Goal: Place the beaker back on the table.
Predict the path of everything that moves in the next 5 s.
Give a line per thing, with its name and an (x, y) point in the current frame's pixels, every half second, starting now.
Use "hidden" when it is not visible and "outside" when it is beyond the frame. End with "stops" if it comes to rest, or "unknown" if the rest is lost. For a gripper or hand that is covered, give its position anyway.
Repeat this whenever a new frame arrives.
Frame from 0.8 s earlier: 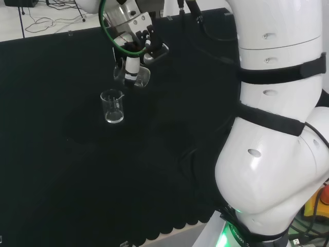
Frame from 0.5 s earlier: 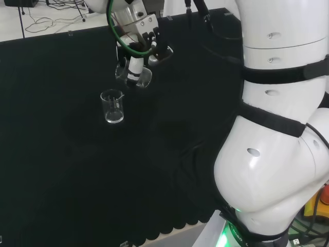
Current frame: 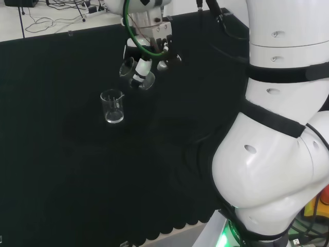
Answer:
clear glass beaker: (137, 74) (142, 77) (145, 81) (145, 84) (144, 87) (143, 89) (144, 89) (145, 91) (147, 91) (148, 91) (149, 89)
robot's hand: (132, 78) (137, 79) (139, 82) (140, 87) (139, 88) (138, 89) (139, 90) (139, 91) (142, 91) (144, 93) (145, 90)

